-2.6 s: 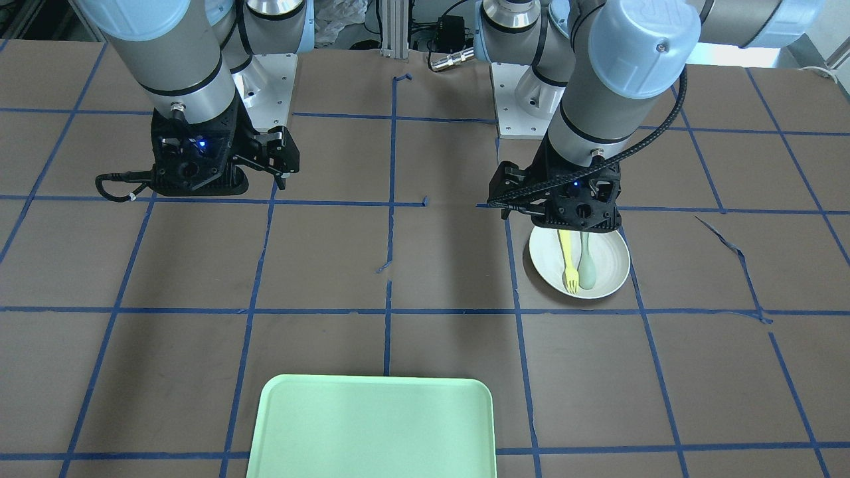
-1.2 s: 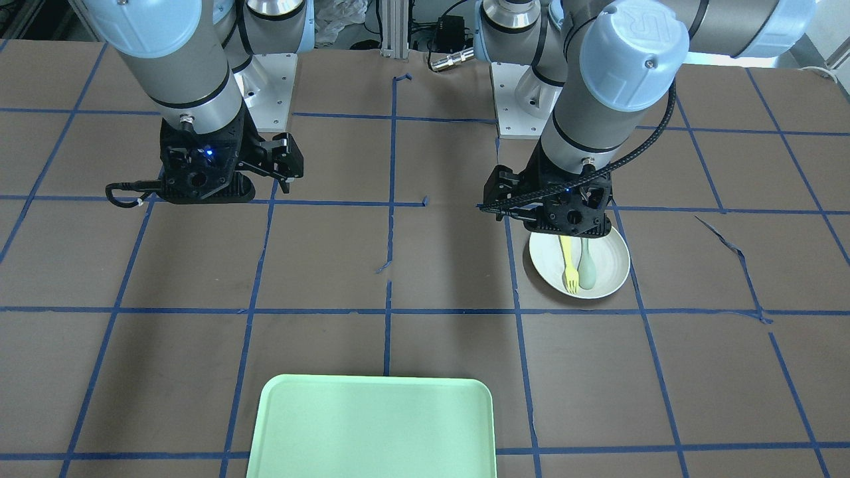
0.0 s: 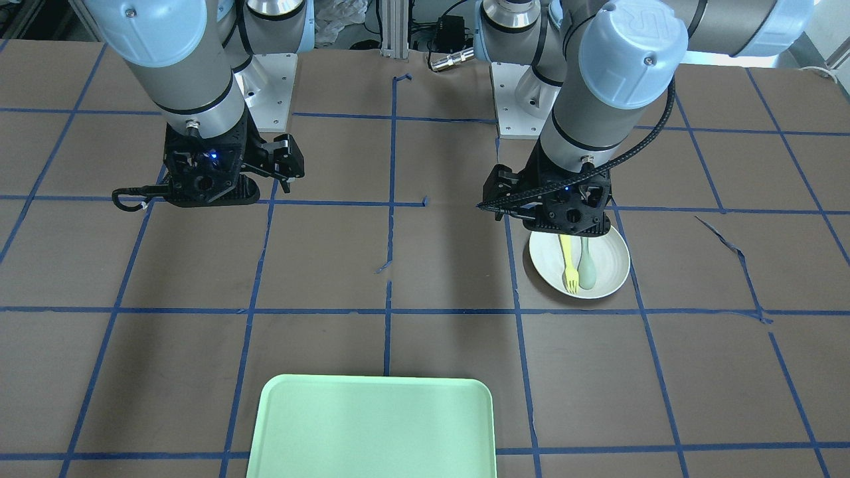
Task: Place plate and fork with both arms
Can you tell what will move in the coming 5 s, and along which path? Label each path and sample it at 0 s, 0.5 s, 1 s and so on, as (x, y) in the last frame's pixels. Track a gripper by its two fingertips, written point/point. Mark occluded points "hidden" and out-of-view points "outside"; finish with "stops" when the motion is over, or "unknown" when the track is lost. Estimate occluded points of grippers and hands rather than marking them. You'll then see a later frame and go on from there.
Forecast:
robot's left gripper: (559, 222)/(500, 216) (558, 223)/(499, 218) (554, 223)/(495, 217) (551, 224)/(492, 217) (570, 229)/(511, 224) (649, 241)/(595, 242) (682, 241)/(637, 243) (653, 248)/(614, 247) (635, 252)/(601, 249) (636, 252)/(605, 248) (620, 249)/(618, 249)
robot's right gripper: (282, 190)/(218, 193) (285, 189)/(220, 193) (286, 190)/(223, 193) (287, 190)/(224, 193) (286, 201)/(223, 204) (287, 204)/(224, 206) (289, 203)/(226, 206) stops

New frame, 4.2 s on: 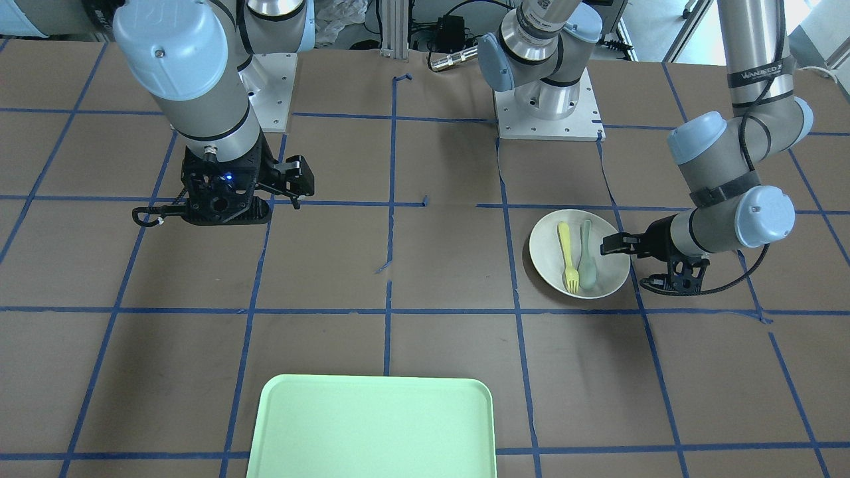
white round plate: (579, 254) (579, 254) (581, 257) (583, 262) (558, 293) (533, 324) (509, 355) (457, 398) (406, 441) (379, 460) (373, 459)
yellow plastic fork: (568, 258) (568, 258) (570, 261) (572, 266) (547, 297) (522, 328) (497, 360) (445, 403) (394, 446) (368, 466) (362, 465)
pale green spoon: (587, 256) (587, 256) (589, 260) (591, 264) (567, 293) (542, 321) (518, 349) (468, 393) (417, 437) (392, 456) (386, 455)
robot's left gripper: (634, 252)/(602, 250) (632, 250)/(610, 248) (622, 251)/(620, 251) (629, 256)/(627, 256) (637, 257)/(636, 256) (618, 283)/(616, 283) (563, 329)/(561, 329) (506, 390)/(504, 390) (453, 432)/(452, 433) (427, 439)/(425, 440) (431, 439)/(417, 442)

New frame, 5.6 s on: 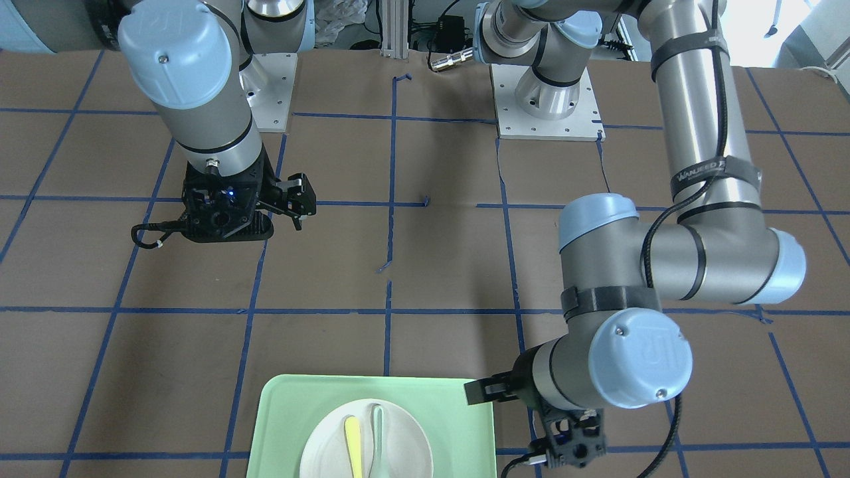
robot's left gripper: (530, 382)/(476, 393) (618, 326)/(565, 334) (647, 291)/(594, 301) (646, 233)/(590, 243) (618, 210)/(565, 221) (600, 225)/(548, 238) (583, 224)/(531, 237) stops
robot's right gripper: (294, 226)/(231, 229) (303, 272)/(240, 278) (322, 327)/(260, 336) (356, 363)/(299, 376) (364, 401)/(314, 415) (361, 431)/(324, 443) (363, 441)/(331, 452) (364, 441)/(334, 451) (362, 441)/(336, 450) (354, 444)/(345, 447) (353, 444)/(348, 445)

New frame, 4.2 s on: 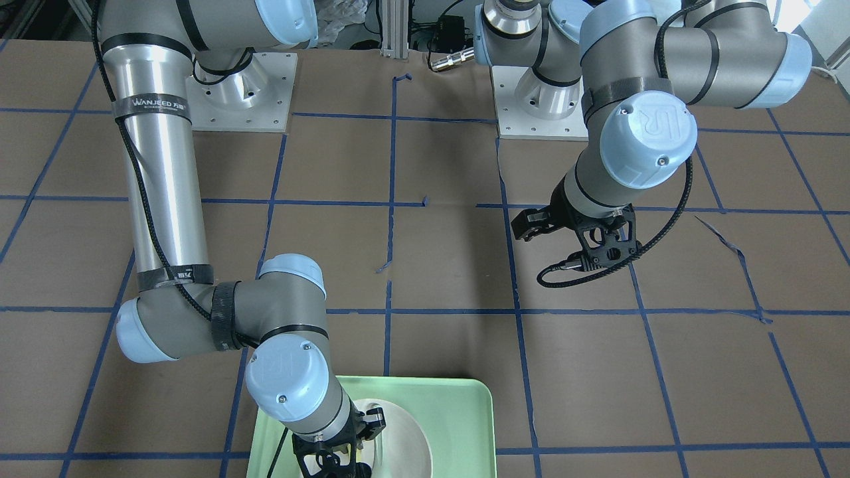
yellow plastic fork: (356, 463) (355, 465) (355, 466) hidden hidden hidden (264, 457) stops
robot's left gripper: (579, 222)/(527, 235) (578, 224)/(527, 236) (578, 225)/(527, 238) (579, 226)/(527, 239) (579, 225)/(528, 238) (576, 226)/(524, 238) (576, 227)/(524, 240) (596, 233)/(543, 247) (626, 242)/(568, 253) (591, 232)/(530, 236) (564, 218)/(503, 217)
robot's right gripper: (359, 442)/(339, 449) (354, 445)/(346, 446) (353, 443)/(348, 444) (335, 441)/(331, 442) (282, 449)/(277, 450) (251, 444)/(250, 444) (259, 430)/(258, 430) (273, 331)/(225, 335) (245, 242)/(170, 246) (219, 197)/(143, 200) (235, 183)/(164, 186)

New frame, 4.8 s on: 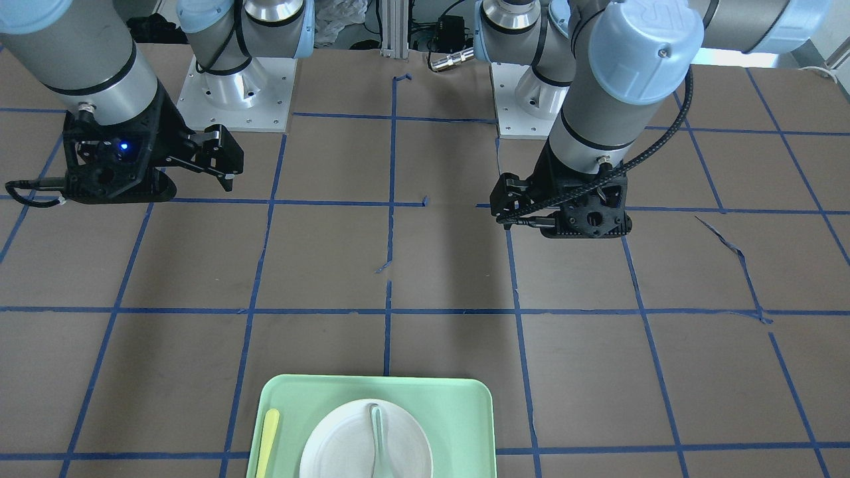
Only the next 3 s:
robot's left gripper: (571, 224)/(510, 226) (565, 212)/(502, 211) (565, 208)/(502, 207) (565, 198)/(505, 197) (578, 186)/(518, 188) stops
robot's right gripper: (227, 187)/(154, 190) (244, 172)/(175, 174) (255, 171)/(189, 171) (266, 163)/(198, 164) stops

